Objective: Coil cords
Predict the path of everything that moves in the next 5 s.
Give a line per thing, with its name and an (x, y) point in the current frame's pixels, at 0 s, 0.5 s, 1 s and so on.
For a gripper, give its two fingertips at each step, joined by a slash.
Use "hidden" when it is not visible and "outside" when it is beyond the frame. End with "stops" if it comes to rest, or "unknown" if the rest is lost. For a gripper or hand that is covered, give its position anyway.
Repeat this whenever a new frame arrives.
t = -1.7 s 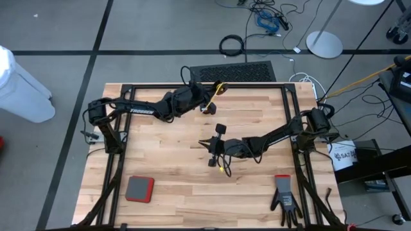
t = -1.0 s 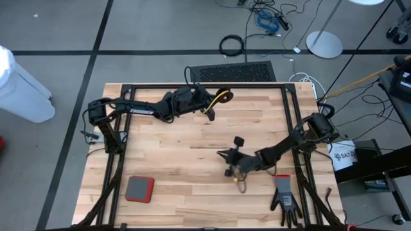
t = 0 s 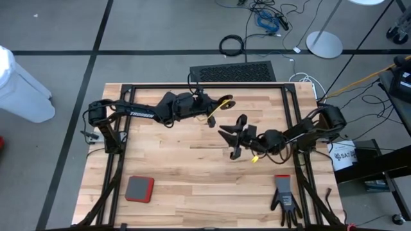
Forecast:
black ring spool: (226, 102) (226, 104) (227, 106) (226, 105) (225, 107) (225, 108) (225, 109) (225, 110) (225, 113) (225, 115) (225, 117)
yellow cord: (216, 110) (217, 111) (218, 112) (218, 112) (218, 114) (218, 115) (218, 116) (218, 117) (218, 119) stops
robot's left gripper: (224, 102)/(224, 102) (225, 105)/(225, 105) (225, 105)/(225, 105) (223, 104)/(223, 104) (224, 107)/(224, 107) (224, 107)/(224, 107) (224, 107)/(224, 107) (224, 108)/(224, 108) (223, 112)/(223, 112) (223, 115)/(223, 115) (222, 115)/(222, 115)
robot's right gripper: (219, 129)/(220, 125) (219, 121)/(220, 118) (219, 118)/(220, 115) (209, 118)/(210, 114) (211, 123)/(212, 120) (216, 122)/(217, 119) (213, 121)/(214, 118) (213, 121)/(213, 121) (219, 123)/(219, 123) stops

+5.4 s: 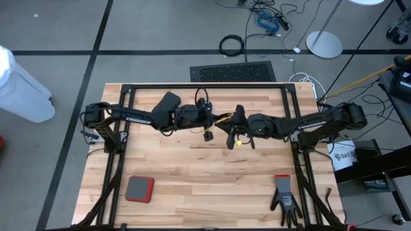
yellow cord: (216, 123) (216, 123) (216, 124) (216, 125) (217, 122) (219, 121) (222, 119) (225, 120) (227, 123) stops
robot's left gripper: (222, 117)/(222, 117) (222, 117)/(222, 117) (221, 117)/(221, 117) (220, 118)/(220, 118) (221, 115)/(221, 115) (223, 118)/(223, 118) (225, 118)/(225, 118) (225, 120)/(225, 120) (223, 124)/(223, 124) stops
robot's right gripper: (215, 123)/(215, 123) (218, 125)/(218, 125) (217, 125)/(217, 125) (217, 126)/(217, 126) (218, 123)/(218, 123) (218, 123)/(218, 123) (221, 123)/(221, 123) (225, 124)/(225, 124) (232, 123)/(232, 123) (233, 128)/(234, 127) (229, 139)/(230, 136)

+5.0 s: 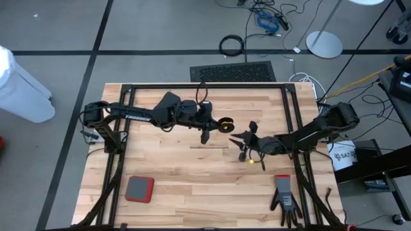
black ring spool: (225, 125) (226, 126) (226, 128) (226, 129) (226, 129) (220, 138) (213, 141) (211, 134) (212, 126) (213, 123) (217, 119)
yellow cord: (227, 126) (227, 126) (226, 128) (226, 129) (226, 129) (220, 138) (216, 141) (213, 135) (211, 128) (213, 124) (216, 121)
robot's left gripper: (223, 126)/(223, 126) (223, 127)/(223, 127) (223, 129)/(223, 129) (223, 130)/(223, 130) (223, 130)/(223, 130) (217, 139)/(217, 139) (208, 140)/(208, 140) (205, 128)/(205, 128) (208, 119)/(208, 119) (210, 119)/(210, 119) (216, 119)/(216, 119)
robot's right gripper: (229, 139)/(230, 136) (213, 138)/(215, 135) (212, 136)/(214, 133) (213, 136)/(214, 133) (211, 138)/(211, 137) (214, 142)/(214, 142) (222, 142)/(222, 142) (218, 139)/(218, 139) (209, 133)/(209, 133) (208, 127)/(208, 127) (211, 123)/(211, 123)

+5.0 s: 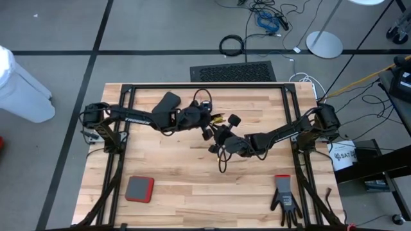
black ring spool: (217, 119) (220, 117) (222, 117) (223, 116) (224, 117) (224, 119) (223, 117) (223, 118) (226, 120) (228, 117) (229, 116)
robot's left gripper: (216, 119)/(216, 119) (219, 118)/(219, 118) (221, 118)/(221, 118) (222, 118)/(222, 118) (223, 121)/(223, 121) (223, 122)/(223, 122) (222, 122)/(222, 122) (222, 121)/(222, 121) (226, 121)/(226, 121) (229, 120)/(229, 120) (229, 118)/(229, 118)
robot's right gripper: (211, 123)/(211, 123) (212, 123)/(213, 122) (212, 124)/(213, 123) (212, 127)/(213, 126) (214, 129)/(215, 127) (213, 131)/(214, 130) (213, 129)/(214, 129) (215, 134)/(215, 133) (219, 135)/(219, 134) (224, 134)/(225, 133) (230, 139)/(231, 138)

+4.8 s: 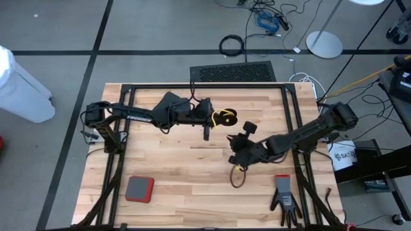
robot's right gripper: (228, 136)/(228, 136) (228, 146)/(229, 145) (221, 138)/(223, 135) (215, 134)/(219, 128) (210, 129)/(214, 124) (211, 128)/(213, 126) (211, 125)/(211, 125) (210, 127)/(210, 127) (218, 131)/(218, 131) (225, 132)/(225, 132) (229, 135)/(229, 135)

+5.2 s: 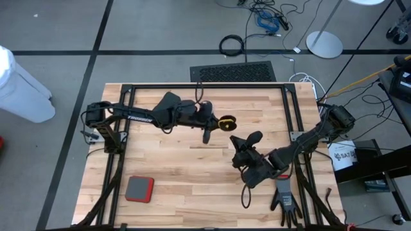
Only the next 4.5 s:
black ring spool: (227, 123) (221, 132) (217, 127) (213, 129) (212, 131) (211, 131) (215, 129) (217, 128) (217, 129) (218, 132)
yellow cord: (225, 123) (223, 132) (219, 129) (215, 130) (214, 131) (214, 132) (217, 129) (219, 128) stops
robot's left gripper: (227, 125)/(227, 125) (219, 130)/(219, 130) (215, 123)/(215, 123) (212, 125)/(212, 125) (210, 129)/(210, 129) (210, 129)/(210, 129) (215, 128)/(215, 128) (214, 123)/(214, 123) stops
robot's right gripper: (232, 136)/(232, 136) (235, 136)/(235, 136) (227, 131)/(227, 131) (218, 133)/(218, 133) (215, 135)/(215, 135) (214, 135)/(214, 135) (219, 130)/(219, 130) (223, 131)/(223, 131) (223, 135)/(223, 133) (225, 137)/(225, 136)

